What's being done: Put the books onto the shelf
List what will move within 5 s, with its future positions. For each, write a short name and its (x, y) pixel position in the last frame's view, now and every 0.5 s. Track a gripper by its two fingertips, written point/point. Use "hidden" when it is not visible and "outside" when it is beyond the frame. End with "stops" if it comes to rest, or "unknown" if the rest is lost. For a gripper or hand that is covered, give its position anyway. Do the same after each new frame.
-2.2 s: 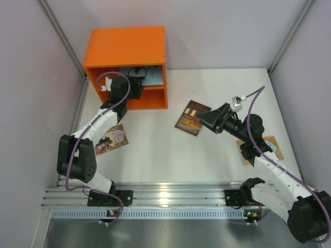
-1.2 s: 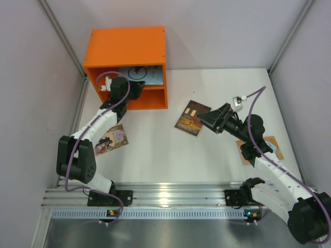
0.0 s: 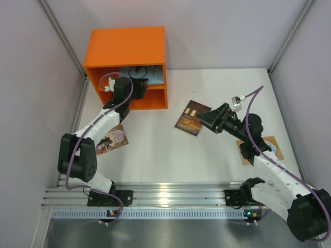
robot's left gripper: (145, 86)/(146, 79) (140, 90)/(143, 84) (138, 84)/(138, 84) (143, 88)/(143, 88) (143, 85)/(143, 85) (144, 84)/(144, 84) (144, 83)/(144, 83) (143, 83)/(143, 83) (128, 110)/(141, 104) (107, 131)/(118, 120) (137, 136)/(146, 131)
robot's right gripper: (197, 115)/(200, 120) (197, 115)/(201, 120) (197, 115)/(201, 121) (195, 116)/(200, 122) (195, 116)/(200, 123) (194, 116)/(200, 123) (194, 116)/(200, 123) (194, 116)/(200, 123) (207, 101)/(218, 108) (197, 117)/(207, 121) (197, 123)/(205, 126)

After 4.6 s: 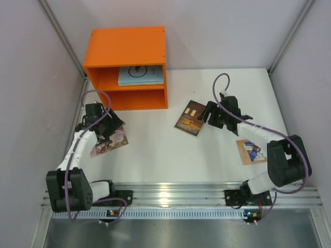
dark brown book: (192, 118) (190, 117) (187, 124) (186, 141) (185, 152) (184, 152) (184, 151) (180, 150) (175, 148) (173, 148) (170, 147)
robot's left gripper: (115, 131)/(124, 124) (138, 136)/(147, 131) (141, 137)/(149, 132) (156, 144)/(156, 144) (164, 154)/(164, 154) (169, 152)/(169, 152) (169, 152)/(169, 152) (169, 152)/(169, 152) (161, 150)/(168, 147) (159, 148)/(167, 146) (165, 150)/(166, 150)
robot's right gripper: (198, 119)/(208, 122) (197, 124)/(201, 125) (197, 130)/(197, 130) (196, 153)/(200, 153) (190, 154)/(200, 153) (187, 153)/(194, 153) (193, 151)/(200, 152) (189, 152)/(194, 152) (187, 149)/(187, 149) (182, 146)/(182, 146) (182, 146)/(185, 147)

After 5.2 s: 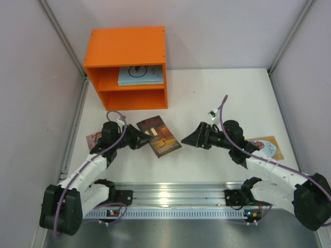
dark brown book: (159, 136) (141, 111) (135, 99) (136, 97) (138, 99) (140, 102) (142, 105) (143, 102) (145, 95) stops
robot's left gripper: (152, 138)/(153, 137) (136, 115)/(137, 113) (131, 102)/(130, 101) (131, 99)/(131, 97) (139, 106)/(138, 101) (140, 112)/(140, 107) (141, 116)/(142, 110) (143, 109)/(143, 109) (145, 103)/(145, 103) (148, 103)/(148, 103) (148, 103)/(148, 102)
robot's right gripper: (182, 141)/(190, 142) (188, 134)/(196, 136) (190, 134)/(199, 135) (190, 134)/(199, 135) stops

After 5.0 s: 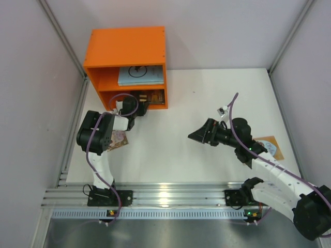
robot's left gripper: (148, 103)/(148, 102) (149, 106)/(149, 102) (149, 105)/(150, 99) (145, 113)/(146, 106) (124, 119)/(125, 113) (116, 112)/(117, 110) (123, 109)/(123, 109) (127, 107)/(127, 107) stops
robot's right gripper: (189, 135)/(198, 138) (189, 135)/(198, 138) (189, 135)/(198, 138) (194, 128)/(203, 134) (237, 112)/(246, 125) (267, 129)/(273, 146) (260, 136)/(266, 153) (263, 134)/(268, 151) (260, 129)/(265, 146) stops

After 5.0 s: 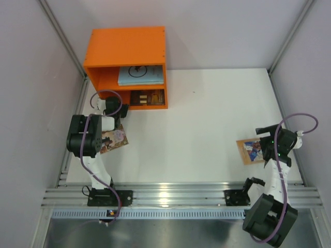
tan Othello book: (260, 150) (260, 150) (260, 150) (257, 143) (241, 123) (231, 114) (231, 114) (218, 118) (198, 137) (197, 138) (195, 138)
robot's left gripper: (128, 105)/(128, 105) (129, 108)/(130, 104) (129, 122)/(131, 116) (145, 128)/(150, 124) (147, 136)/(153, 132) (147, 132)/(153, 129) (147, 131)/(153, 127) (147, 131)/(152, 128) (150, 130)/(151, 129) (166, 138)/(166, 138) (174, 142)/(174, 142)
robot's right gripper: (258, 129)/(263, 146) (255, 130)/(260, 147) (261, 142)/(268, 160) (256, 143)/(265, 159) (242, 125)/(246, 129) (238, 127)/(239, 129) (244, 111)/(254, 120) (223, 104)/(232, 106) (192, 120)/(200, 118) (205, 137)/(216, 139) (200, 139)/(208, 141)

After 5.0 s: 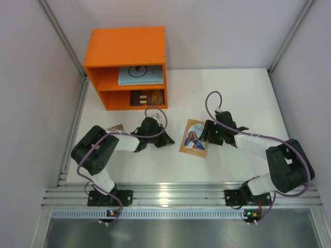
tan Othello book: (195, 138) (191, 137) (189, 135) (187, 134) (184, 135) (182, 137) (181, 138) (163, 125) (140, 107) (130, 96) (137, 96)
robot's left gripper: (174, 142)/(174, 142) (176, 143)/(176, 143) (175, 144)/(175, 144) (175, 146)/(176, 146) (163, 141)/(169, 138) (167, 148)/(172, 144) (172, 144)/(172, 144) (145, 127)/(145, 127) (130, 114)/(130, 114) (127, 97)/(127, 97) (138, 99)/(138, 99)
robot's right gripper: (200, 139)/(208, 141) (199, 139)/(202, 140) (198, 137)/(200, 138) (195, 137)/(195, 137) (190, 136)/(190, 136) (187, 135)/(187, 135) (184, 137)/(184, 137) (186, 129)/(194, 132) (190, 128)/(199, 131) (200, 122)/(208, 126) (202, 122)/(210, 127)

